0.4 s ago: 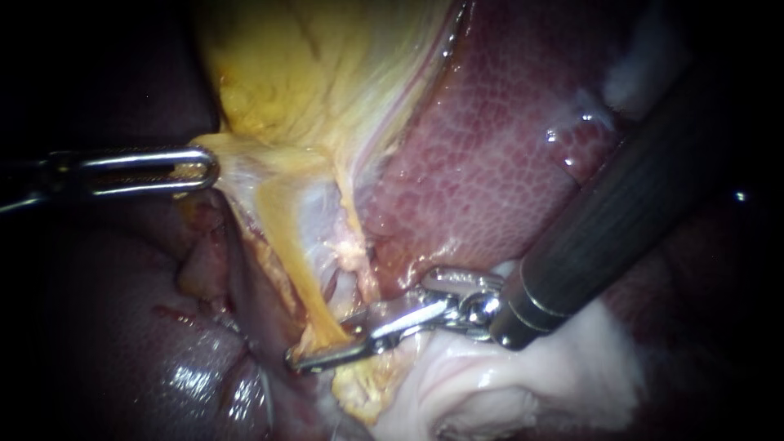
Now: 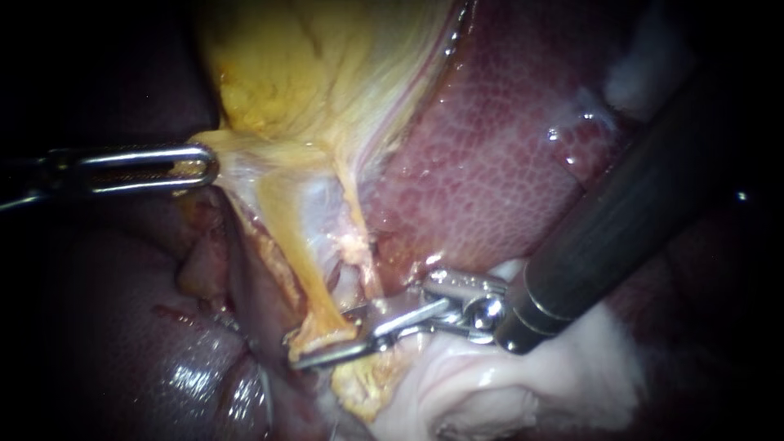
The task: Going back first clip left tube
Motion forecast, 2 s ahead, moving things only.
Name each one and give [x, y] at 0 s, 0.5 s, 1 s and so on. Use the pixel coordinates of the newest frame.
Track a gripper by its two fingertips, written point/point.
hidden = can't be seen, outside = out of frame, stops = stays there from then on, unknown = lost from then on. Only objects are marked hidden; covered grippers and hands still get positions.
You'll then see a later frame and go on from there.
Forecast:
yellow gallbladder with duct: [323, 107] [325, 107] [326, 108] [350, 109] [364, 110]
translucent surgical clip: [321, 342] [323, 323] [326, 332] [344, 339] [355, 343]
left gripper: [216, 163]/[211, 172] [217, 165]/[212, 175] [219, 172]/[213, 181] [281, 198]/[275, 210] [318, 214]/[312, 228]
right gripper: [287, 338]/[294, 364] [306, 274]/[316, 331] [407, 266]/[426, 332] [451, 237]/[469, 307] [478, 219]/[495, 292]

